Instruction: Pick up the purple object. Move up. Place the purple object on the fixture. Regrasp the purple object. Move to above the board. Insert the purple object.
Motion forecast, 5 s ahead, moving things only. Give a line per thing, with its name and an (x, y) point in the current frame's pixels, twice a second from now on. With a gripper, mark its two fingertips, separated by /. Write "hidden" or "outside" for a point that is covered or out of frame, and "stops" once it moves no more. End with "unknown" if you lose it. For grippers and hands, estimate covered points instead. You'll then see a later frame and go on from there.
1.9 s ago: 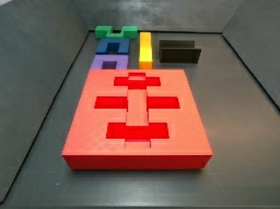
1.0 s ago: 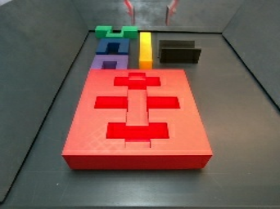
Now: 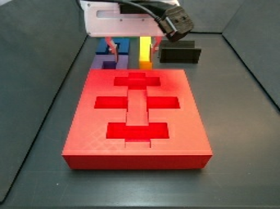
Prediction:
purple U-shaped block: (110, 65) (110, 65) (110, 65) (110, 65) (110, 65) (111, 65) (111, 64) (112, 64) (119, 54) (129, 42) (138, 29)
gripper: (150, 60)/(118, 61) (148, 70)/(118, 70) (144, 71)/(114, 71) (141, 72)/(110, 72) (140, 76)/(110, 75) (131, 77)/(117, 76) (130, 75)/(117, 75) (131, 76)/(117, 75) (131, 71)/(117, 71) (134, 56)/(120, 56) (162, 30)/(146, 30)

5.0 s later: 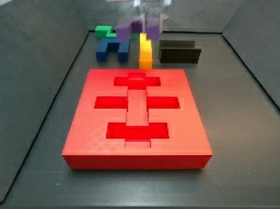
purple U-shaped block: (138, 29) (156, 8) (165, 0) (171, 0) (172, 4) (172, 14) (175, 22) (180, 27) (183, 37) (184, 43) (183, 43)
gripper: (162, 30)/(146, 30) (181, 3)/(164, 4) outside outside (193, 2)/(178, 1) (194, 12)/(179, 11) (195, 16)/(180, 15) (201, 23)/(187, 23) (203, 33)/(190, 34) (204, 38)/(191, 39) (204, 38)/(191, 39)

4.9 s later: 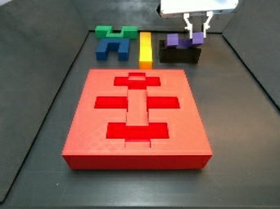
gripper: (204, 38)/(191, 39) (202, 39)/(189, 40) (214, 36)/(185, 38) (213, 33)/(184, 35) (214, 33)/(186, 33) (214, 35)/(186, 34) (211, 37)/(183, 35) (210, 37)/(181, 37) (212, 40)/(184, 41) (209, 42)/(181, 43) (208, 42)/(181, 43)

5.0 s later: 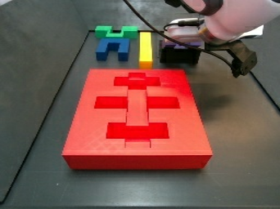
purple U-shaped block: (182, 44) (184, 43) (187, 38) (190, 22) (194, 6) hidden hidden hidden hidden hidden hidden
gripper: (208, 42)/(181, 43) (202, 40)/(190, 40) (205, 41)/(192, 41) (206, 40)/(193, 41) (216, 9)/(201, 10) outside outside outside outside outside outside

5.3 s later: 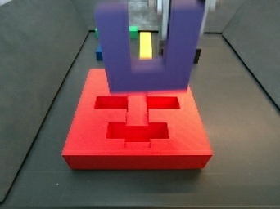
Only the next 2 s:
purple U-shaped block: (149, 48) (144, 86) (141, 102) (138, 108) (135, 113)
gripper: (195, 30)/(162, 32) (186, 75)/(157, 76) (180, 90)/(153, 91) (173, 98)/(148, 99) (170, 104)/(146, 105)

